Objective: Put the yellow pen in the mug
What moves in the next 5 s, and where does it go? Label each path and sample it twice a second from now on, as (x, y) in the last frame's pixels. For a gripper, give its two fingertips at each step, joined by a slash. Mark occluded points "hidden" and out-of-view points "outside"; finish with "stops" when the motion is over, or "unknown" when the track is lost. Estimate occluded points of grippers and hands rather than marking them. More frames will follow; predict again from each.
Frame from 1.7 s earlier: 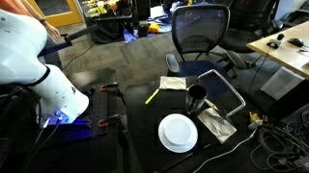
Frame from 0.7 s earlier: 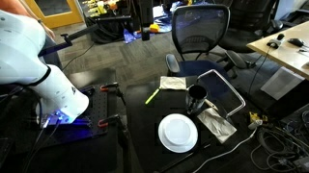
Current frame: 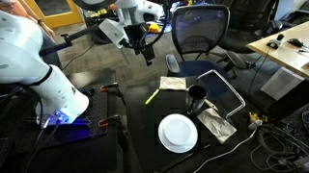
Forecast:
gripper: (150, 64)/(139, 54) (152, 67)/(140, 58) (154, 71)/(143, 64) (162, 81)/(149, 75) (162, 82)/(150, 77) (162, 88)/(150, 83) (162, 90)/(150, 85) (162, 91)/(150, 86) (159, 92)/(152, 89) (157, 91)/(155, 90) (161, 89)/(158, 88)

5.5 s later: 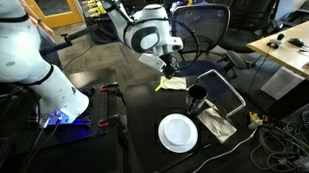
yellow pen: (164, 82) (172, 66) (180, 50) (182, 50) (187, 52) (192, 53) (195, 52) (199, 51) (203, 51) (202, 58) (200, 63)
gripper: (171, 78)/(168, 77) (179, 65)/(176, 64) (186, 46)/(184, 46) (187, 45)/(184, 44) (195, 48)/(193, 47) (199, 50)/(198, 49) (202, 47)/(202, 46) (202, 47)/(203, 47) (207, 48)/(207, 47) (205, 55)/(207, 54) (201, 61)/(204, 60)

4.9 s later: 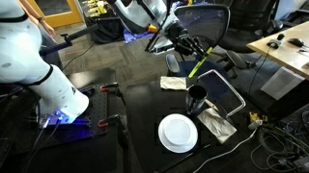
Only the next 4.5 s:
yellow pen: (200, 62) (198, 69) (199, 73) (204, 76) (206, 82) (203, 88) (200, 95) (198, 97) stops
gripper: (202, 60)/(205, 59) (199, 66)/(202, 65) (200, 71)/(203, 70) (206, 74)/(208, 72) (207, 80)/(210, 79) (204, 87)/(207, 86) (201, 88)/(207, 86) (197, 81)/(212, 76) (203, 65)/(219, 59) (210, 53)/(220, 45)

